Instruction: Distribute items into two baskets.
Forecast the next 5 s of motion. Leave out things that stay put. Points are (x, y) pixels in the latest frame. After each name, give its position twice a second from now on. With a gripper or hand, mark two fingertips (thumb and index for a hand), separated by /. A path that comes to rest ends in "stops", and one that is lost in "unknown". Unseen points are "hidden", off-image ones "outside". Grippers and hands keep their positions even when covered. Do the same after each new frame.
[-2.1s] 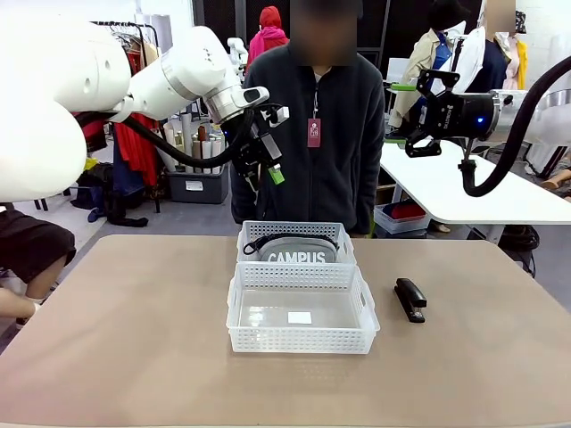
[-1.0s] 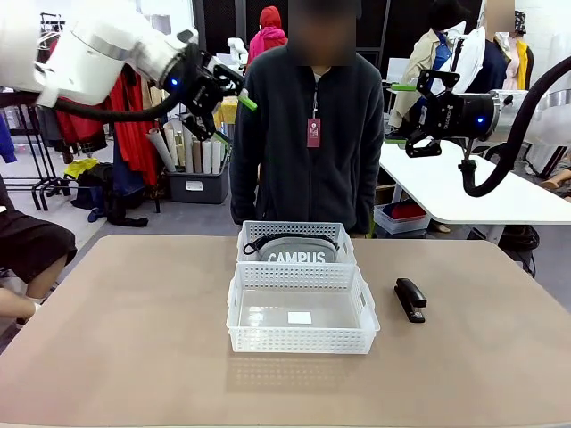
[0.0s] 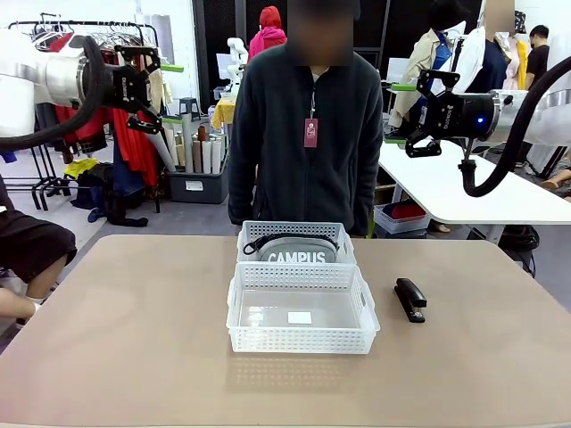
hand on the right: outside outside (365, 239)/(372, 246) (381, 178)/(393, 191) (390, 202)/(410, 217) (392, 215)/(409, 243) (390, 216)/(405, 244) (389, 217)/(403, 246) (387, 219)/(401, 248) stops
robot's left gripper: (184, 74)/(184, 119) (190, 76)/(191, 121) (196, 76)/(196, 122) stops
robot's right gripper: (386, 136)/(393, 87) (386, 136)/(393, 88) (386, 136)/(393, 88) (386, 136)/(393, 88) (386, 136)/(393, 88) (386, 136)/(393, 88) (386, 136)/(393, 88) (387, 144)/(391, 96) (421, 183)/(401, 149) (462, 193)/(432, 187) (465, 197)/(435, 194)

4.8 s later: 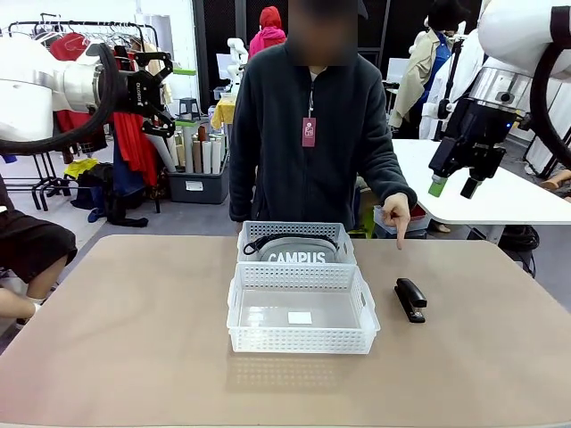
black stapler: (410, 300) (410, 300) (410, 300) (410, 300) (410, 300) (410, 300) (410, 300) (410, 300) (412, 300) (409, 290) (415, 245)
hand on the right: (386, 220)/(400, 250) (385, 220)/(398, 249) (385, 220)/(398, 249) (385, 221)/(398, 249) (385, 222)/(399, 250) (385, 223)/(400, 251) (379, 218)/(390, 233) (362, 237)/(368, 244) (352, 245)/(356, 253) outside outside
robot's right gripper: (466, 198)/(435, 195) (462, 211)/(427, 208) (458, 239)/(415, 242) (457, 269)/(416, 272) (453, 277)/(414, 280) (449, 280)/(409, 282) (438, 290)/(400, 292) (432, 296)/(398, 299) (424, 299)/(408, 300) (419, 292)/(406, 292) (424, 247)/(411, 246)

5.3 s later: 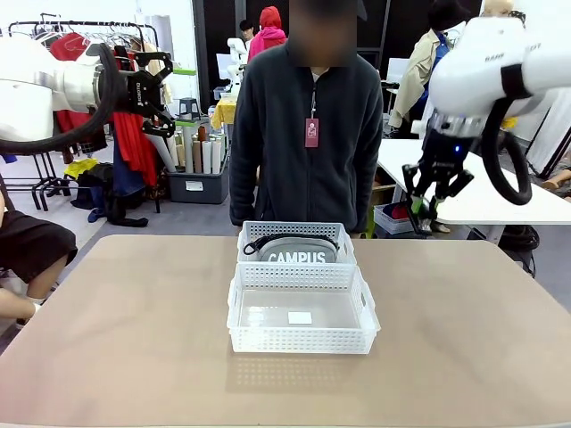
black stapler: (419, 214) (423, 181) (427, 160) (426, 161) (426, 161) (426, 161) (426, 161) (421, 164) (395, 175) (366, 196) (352, 199)
hand on the left: outside outside outside outside outside outside (247, 240)/(243, 249) (246, 240)/(241, 249) (242, 238)/(238, 248) (234, 242)/(230, 252) (228, 246)/(223, 254)
hand on the right: outside outside outside outside (355, 224)/(364, 232) (347, 180)/(346, 188) (336, 228)/(335, 260) (334, 227)/(333, 260) (329, 226)/(332, 259) (324, 226)/(330, 260) (322, 229)/(329, 262)
robot's right gripper: (430, 211)/(417, 210) (436, 167)/(422, 165) (440, 156)/(426, 154) (440, 158)/(426, 155) (440, 158)/(426, 155) (440, 158)/(426, 155) (440, 158)/(426, 155) (440, 158)/(426, 155) (410, 170)/(398, 170) (376, 193)/(371, 196) (363, 192)/(361, 197)

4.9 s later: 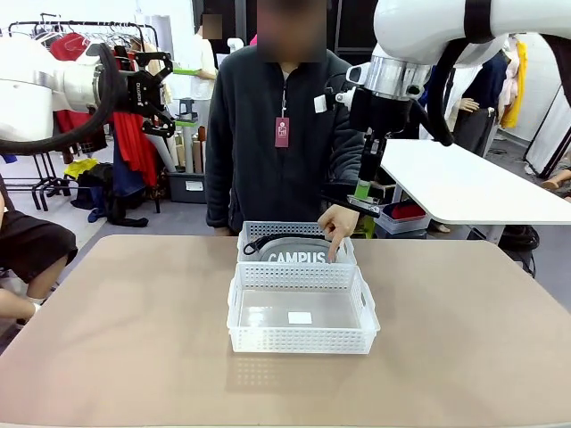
black stapler: (352, 198) (352, 203) (326, 242) (319, 261) (312, 280) (305, 300) (304, 308) stops
robot's right gripper: (363, 191)/(360, 196) (364, 197)/(361, 202) (336, 235)/(335, 241) (319, 263)/(321, 271) (316, 277)/(318, 286) (311, 289)/(313, 299) (310, 302)/(311, 312) (312, 305)/(312, 315) (311, 291)/(311, 314) (310, 278)/(308, 305) (310, 277)/(307, 304)

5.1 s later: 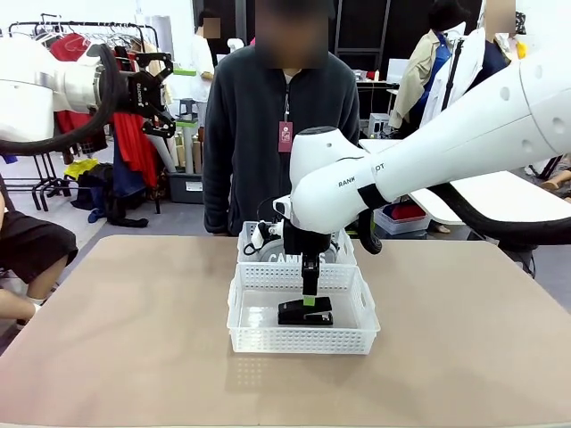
robot's right gripper: (310, 278)/(307, 304) (312, 277)/(308, 303) (323, 262)/(310, 275) (320, 237)/(294, 228) (319, 206)/(294, 188) (317, 215)/(291, 198) (321, 181)/(300, 149) (341, 142)/(330, 101) (358, 124)/(354, 82) (369, 120)/(368, 77) (384, 112)/(386, 68)

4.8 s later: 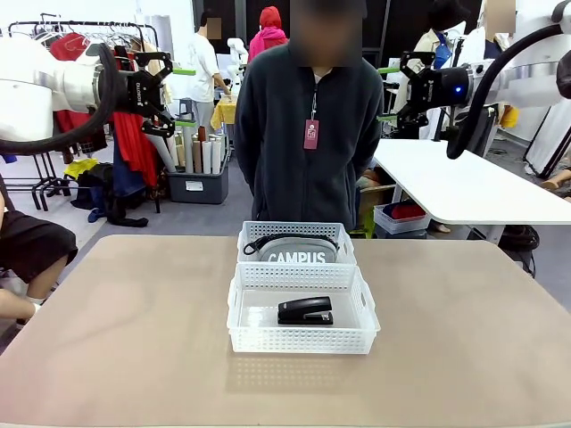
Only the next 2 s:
robot's right gripper: (379, 115)/(380, 72) (389, 114)/(392, 70) stops

